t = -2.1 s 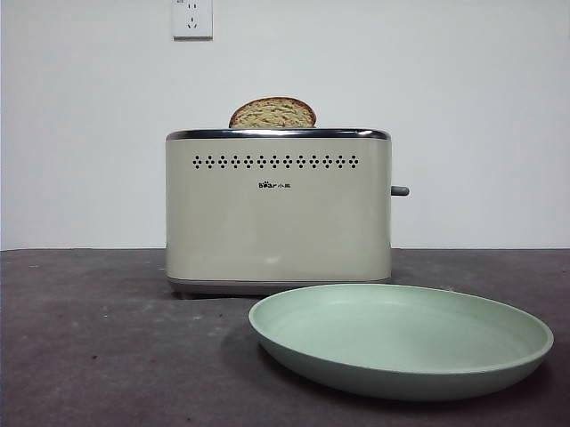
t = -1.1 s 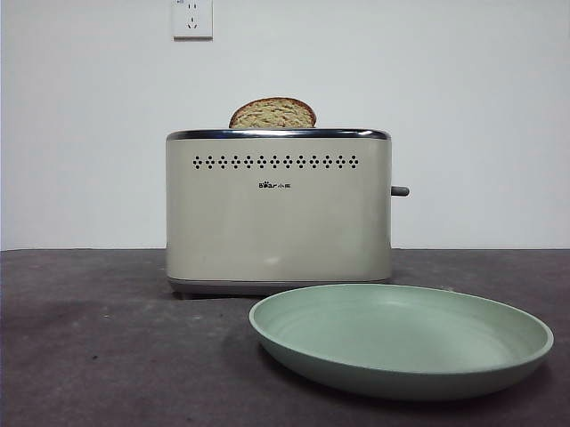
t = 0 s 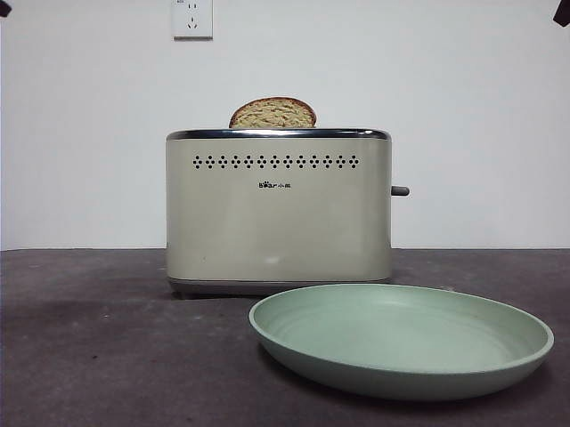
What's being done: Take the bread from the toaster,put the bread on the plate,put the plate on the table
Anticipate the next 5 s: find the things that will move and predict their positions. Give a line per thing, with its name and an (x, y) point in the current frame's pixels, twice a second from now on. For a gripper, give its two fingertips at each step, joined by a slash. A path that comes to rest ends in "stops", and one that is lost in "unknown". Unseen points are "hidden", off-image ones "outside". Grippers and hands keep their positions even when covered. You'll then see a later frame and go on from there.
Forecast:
slice of bread: (273, 149) (273, 149) (273, 149) (273, 149) (273, 149) (275, 148) (268, 104) (253, 4) hidden (136, 19) (118, 33)
pale green plate: (402, 340) (402, 340) (402, 340) (402, 340) (402, 340) (402, 340) (402, 340) (402, 340) (402, 340) (402, 340) (392, 324)
left gripper: (8, 12)/(38, 0) (84, 15)/(115, 0) (176, 27)/(208, 1) (223, 76)/(255, 54) (250, 111)/(272, 102) (262, 117)/(268, 114) (262, 117)/(266, 115) outside outside outside outside
right gripper: (558, 23)/(568, 56) (556, 22)/(568, 55) (556, 22)/(568, 55) (558, 23)/(568, 56) (558, 23)/(568, 56) (558, 23)/(568, 56) (551, 37)/(568, 68) (537, 67)/(568, 96) (490, 177)/(544, 198) (460, 255)/(508, 272) (455, 291)/(487, 295)

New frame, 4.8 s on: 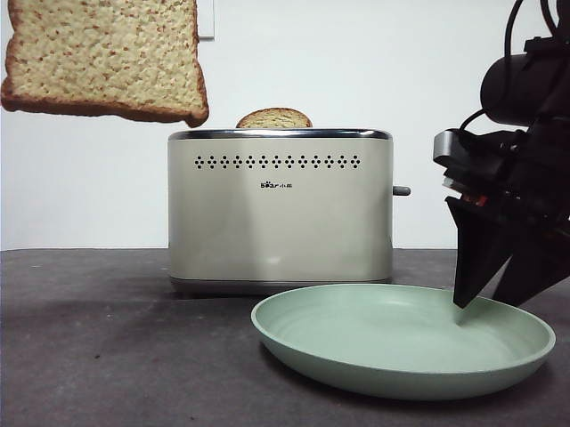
slice of bread: (105, 39) (140, 21) (223, 60) (283, 142) (289, 178) (287, 230) (269, 325) (267, 331) stops
pale green plate: (402, 340) (377, 296) (316, 226) (284, 199) (282, 200) (278, 238) (262, 327) (260, 337) (258, 342) stops
left gripper: outside outside (223, 22)/(230, 2) (232, 104)/(259, 61) (237, 134)/(276, 82) (248, 82)/(285, 36) outside outside outside outside outside
right gripper: (460, 306)/(497, 312) (448, 264)/(470, 265) (404, 203)/(419, 200) (381, 174)/(395, 171) (378, 176)/(393, 173) (372, 207)/(388, 203) (358, 257)/(377, 257) (365, 179)/(391, 193) (368, 140)/(399, 160) outside outside

